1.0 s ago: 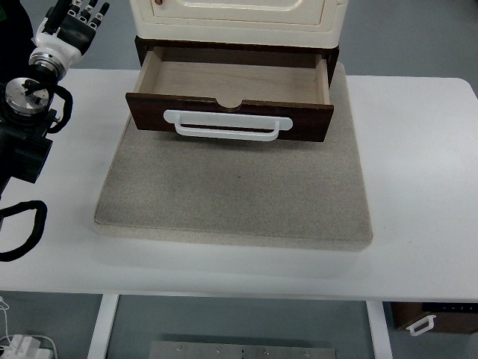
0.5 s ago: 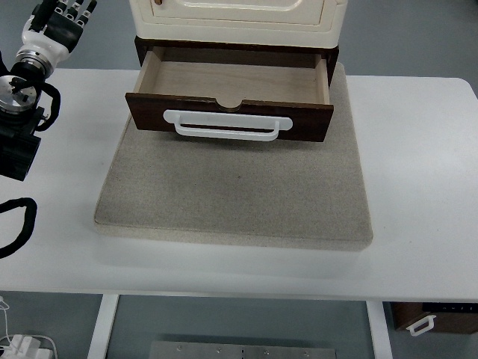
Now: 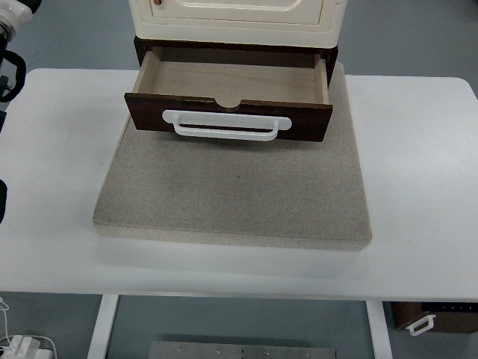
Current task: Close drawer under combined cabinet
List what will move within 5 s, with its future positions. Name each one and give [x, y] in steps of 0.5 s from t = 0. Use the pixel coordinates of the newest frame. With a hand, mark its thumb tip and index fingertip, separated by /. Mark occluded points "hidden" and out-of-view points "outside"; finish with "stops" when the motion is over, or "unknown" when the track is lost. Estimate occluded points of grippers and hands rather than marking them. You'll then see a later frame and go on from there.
dark wooden drawer with white handle: [231, 96] [231, 96] [231, 96] [231, 96] [231, 96] [231, 95] [233, 91] [234, 85] [235, 77] [236, 74] [236, 72]
black and white robot hand: outside outside outside outside [324, 133]/[383, 41] [281, 230]/[332, 168] [251, 208]/[290, 156] [236, 188]/[267, 140] [230, 168]/[257, 123] [224, 155]/[249, 113] [220, 145]/[242, 106]

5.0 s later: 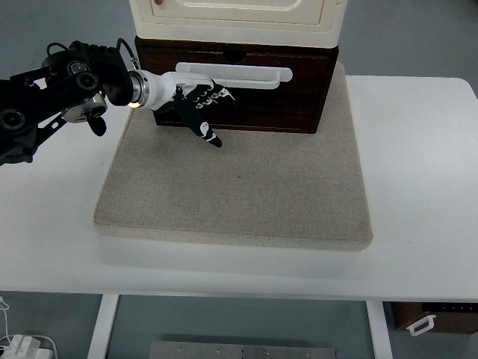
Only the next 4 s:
black and white robot hand: [220, 145]/[242, 106] [222, 141]/[245, 97] [294, 133]/[335, 69] outside outside outside outside [42, 0]/[58, 0] [71, 2]/[84, 0]

